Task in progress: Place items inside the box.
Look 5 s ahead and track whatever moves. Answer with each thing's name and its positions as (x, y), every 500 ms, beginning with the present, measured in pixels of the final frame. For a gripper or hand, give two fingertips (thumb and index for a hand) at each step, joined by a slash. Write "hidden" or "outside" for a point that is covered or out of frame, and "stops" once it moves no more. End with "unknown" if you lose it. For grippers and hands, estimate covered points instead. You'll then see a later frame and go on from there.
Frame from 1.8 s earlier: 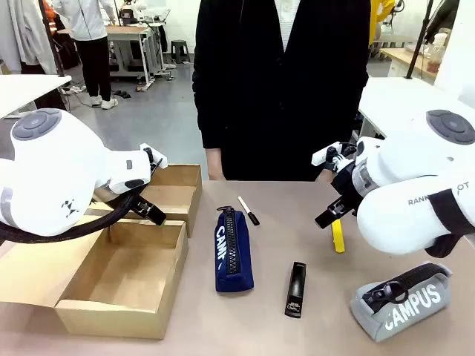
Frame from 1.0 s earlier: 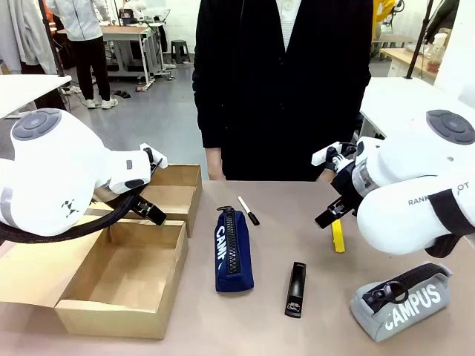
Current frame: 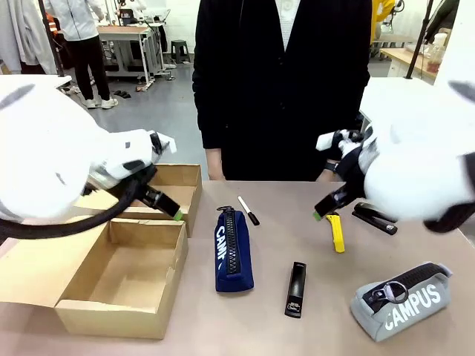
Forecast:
gray pencil case: (401, 301) (401, 301) (401, 301) (401, 301) (401, 301) (401, 302) (366, 265) (307, 201) (247, 155) (183, 178) (161, 194)
hand on the left: (224, 182)/(219, 191) (224, 182)/(219, 191) (224, 182)/(219, 191) (223, 182)/(218, 191) (220, 181)/(215, 189) (220, 180)/(213, 186) (225, 166)/(220, 175) (233, 145)/(230, 159) (228, 133)/(225, 151) (176, 163)/(161, 172) (163, 187)/(145, 201)
hand on the right: (315, 184)/(319, 193) (314, 184)/(318, 193) (312, 184)/(317, 193) (307, 163)/(305, 175) (344, 201)/(355, 217) (381, 257)/(397, 284) (358, 237)/(364, 261) (308, 177)/(303, 183) (274, 136)/(262, 131) (299, 170)/(299, 175) (302, 183)/(307, 193)
robot's left gripper: (180, 214)/(156, 200) (54, 145)/(54, 161) outside stops
robot's right gripper: (344, 203)/(317, 214) outside/(455, 134) outside outside outside outside outside outside (464, 207)/(449, 218) (425, 200)/(413, 217) (384, 203)/(373, 219)

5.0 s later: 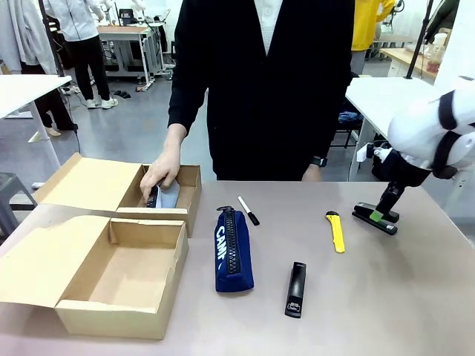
black stapler: (376, 218) (376, 218) (376, 218) (374, 220) (374, 220) (406, 240) (425, 256) (402, 254) (402, 236) (427, 236) (350, 266)
hand on the left: (163, 187)/(145, 201) (165, 199)/(141, 205) (177, 153)/(154, 161) (203, 179)/(194, 190) (193, 184)/(187, 193) (209, 182)/(202, 191) (234, 187)/(228, 197) (255, 203)/(255, 214) (233, 189)/(233, 199) (204, 151)/(198, 159) (207, 151)/(203, 159)
robot's right gripper: (384, 203)/(373, 219) (389, 208)/(378, 222) (380, 216)/(376, 220) (375, 221)/(375, 221) (377, 219)/(373, 224) (398, 224)/(393, 228) (440, 258)/(435, 261) (394, 260)/(386, 261) (400, 239)/(388, 235) (448, 223)/(435, 217) (298, 253)/(285, 250)

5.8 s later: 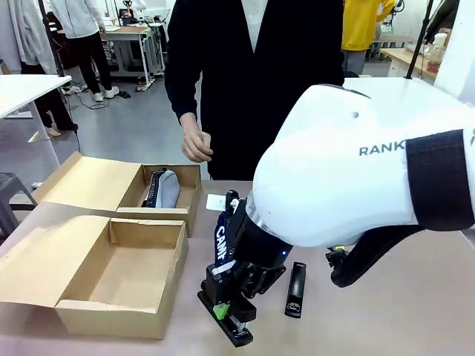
black stapler: (227, 312) (175, 281) (136, 259) (144, 273) (132, 297) stops
yellow utility knife: (336, 231) (336, 231) (336, 231) hidden (336, 231) (336, 231) (336, 231) (330, 228) (290, 202) (230, 163) (194, 171)
hand on the left: (211, 151)/(209, 159) (202, 168)/(198, 177) (194, 182)/(189, 191) outside outside outside (223, 179)/(217, 188) outside outside (202, 142)/(200, 148) (191, 169)/(187, 177)
hand on the right: outside outside outside outside outside outside (323, 221)/(342, 233) (321, 221)/(336, 236) (312, 200)/(317, 213) (299, 164)/(292, 172) (302, 166)/(298, 174)
robot's right gripper: (231, 313)/(216, 316) (154, 264)/(138, 265) (146, 257)/(132, 255) (159, 264)/(129, 262) (155, 264)/(119, 260) (158, 263)/(112, 258) (205, 266)/(156, 260) (219, 286)/(169, 286) (175, 286)/(128, 294) (235, 232)/(191, 220) (347, 196)/(317, 165)

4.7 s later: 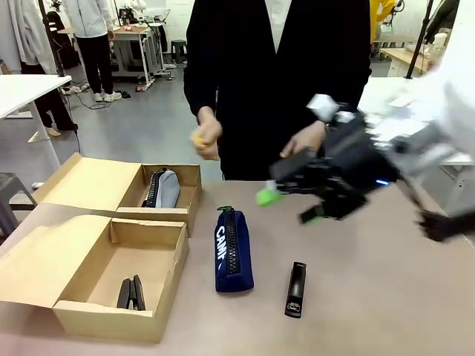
black stapler with white label: (295, 290) (295, 290) (295, 290) (295, 290) (295, 290) (295, 290) (295, 290) (295, 290) (294, 281) (289, 234) (262, 208)
yellow utility knife: (206, 147) (186, 188) (187, 198) stops
hand on the left: (202, 142)/(200, 148) (184, 188)/(179, 196) (200, 173)/(190, 181) (210, 172)/(200, 181) (200, 182)/(192, 190) (195, 182)/(189, 191) (200, 181)/(193, 189) (209, 179)/(201, 187) (212, 178)/(205, 185) (227, 179)/(219, 184) (222, 181)/(213, 186)
hand on the right: (294, 150)/(282, 156) (308, 177)/(309, 185) (305, 182)/(309, 191) (298, 182)/(302, 191) (297, 183)/(302, 192) (295, 181)/(300, 190) (287, 181)/(292, 190) (274, 202)/(282, 218) (280, 254)/(294, 274) (282, 221)/(288, 236) outside
robot's right gripper: (290, 222)/(252, 202) (391, 178)/(374, 136) outside outside/(471, 226) outside outside (437, 248)/(404, 219) (422, 230)/(383, 211) outside outside (471, 222)/(429, 195)

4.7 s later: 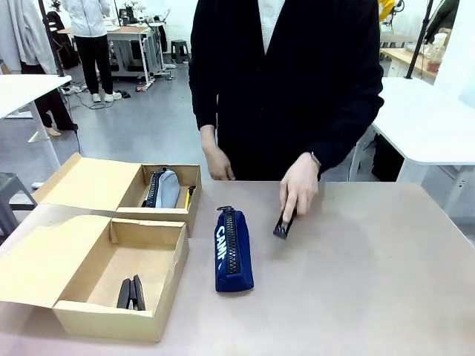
navy blue pencil case: (233, 251) (233, 251) (233, 251) (233, 251) (233, 251) (233, 251) (233, 250) (234, 250) (235, 253) (235, 262) (235, 261)
black stapler with white label: (287, 216) (246, 203) (204, 190) (179, 187) (178, 195) stops
hand on the left: (233, 179)/(225, 183) (215, 182)/(205, 187) (197, 186)/(185, 192) (186, 193)/(172, 198) (185, 200)/(172, 203) (186, 196)/(173, 199) (190, 187)/(176, 194) (195, 184)/(185, 192) (198, 182)/(192, 190) (189, 181)/(183, 189) (179, 175)/(170, 184)
hand on the right: (283, 208)/(286, 221) outside outside outside outside outside outside outside outside outside (209, 157)/(210, 174)
robot's right gripper: outside (387, 221)/(345, 201) (293, 243)/(250, 241) (293, 241)/(250, 239) (272, 241)/(232, 242) (253, 249)/(215, 253) (236, 261)/(235, 261) (237, 258)/(234, 258) (236, 255)/(233, 256) (260, 287)/(256, 287) (250, 277)/(246, 276)

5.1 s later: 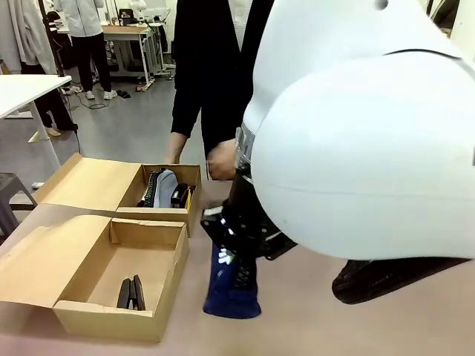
navy blue pencil case: (235, 261) (321, 271) (389, 276) (350, 264) (298, 258) (245, 251) (193, 245) (113, 256) (117, 265) (125, 257) (128, 277)
cardboard box with hinged lid: (128, 193) (128, 193) (136, 182) (158, 190) (158, 192) (158, 195) (158, 197) hidden hidden hidden (158, 197)
hand on the left: (177, 174)/(167, 182) (117, 139)/(115, 158) (116, 107)/(113, 129) (178, 133)/(160, 142) outside outside outside outside outside outside outside
hand on the right: (209, 157)/(210, 174) (85, 176)/(72, 205) (85, 139)/(66, 179) (159, 165)/(157, 174) outside outside outside outside outside outside outside
robot's right gripper: (241, 268)/(237, 267) (312, 277)/(307, 275) (389, 285)/(384, 282) (360, 275)/(355, 273) (253, 251)/(248, 250) (259, 242)/(254, 242) (198, 243)/(193, 242) (118, 254)/(114, 252) (123, 259)/(119, 258) (130, 252)/(127, 251) (134, 278)/(131, 277)

